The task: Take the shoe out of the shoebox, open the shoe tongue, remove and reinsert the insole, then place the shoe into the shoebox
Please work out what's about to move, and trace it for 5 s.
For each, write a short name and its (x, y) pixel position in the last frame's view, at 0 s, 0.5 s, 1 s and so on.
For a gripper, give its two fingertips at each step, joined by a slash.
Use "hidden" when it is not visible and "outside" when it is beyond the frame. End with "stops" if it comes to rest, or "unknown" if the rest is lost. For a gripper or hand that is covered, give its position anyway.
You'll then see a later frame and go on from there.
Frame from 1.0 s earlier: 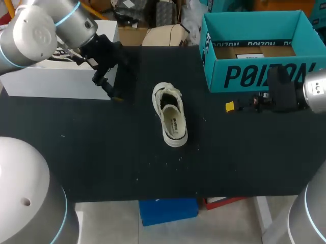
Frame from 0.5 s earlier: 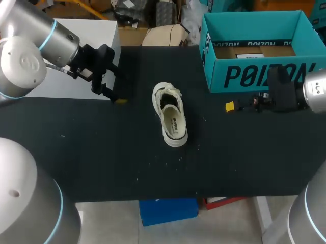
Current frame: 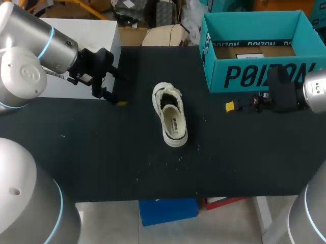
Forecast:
black and white canvas shoe: (170, 114) (170, 114) (170, 114) (170, 114) (170, 114) (170, 114) (170, 114) (170, 114) (171, 112) (186, 95) (220, 59)
robot's right gripper: (226, 108)/(241, 110) (226, 108)/(241, 110) (226, 108)/(241, 110) (217, 101)/(235, 100) (190, 93)/(212, 91) (176, 97)/(192, 96) (176, 103)/(186, 101) (177, 109)/(187, 107) (179, 113)/(181, 112) (190, 99)/(190, 98) (221, 57)/(221, 57)

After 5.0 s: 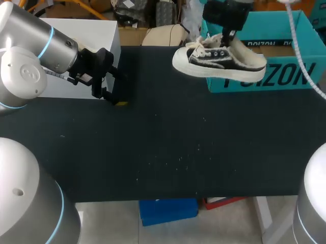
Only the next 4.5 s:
black and white canvas shoe: (220, 59) (232, 42) (241, 32) (247, 33) (257, 38) (260, 41) (259, 46) (257, 55) (254, 65) (254, 65)
robot's right gripper: (221, 57)/(221, 57) (228, 39)/(228, 39) (238, 25)/(238, 24) (245, 27)/(245, 27) (256, 32)/(256, 32) (258, 36)/(258, 35) (256, 43)/(256, 43) (254, 52)/(254, 52) (254, 54)/(254, 47) (254, 37)/(253, 27)

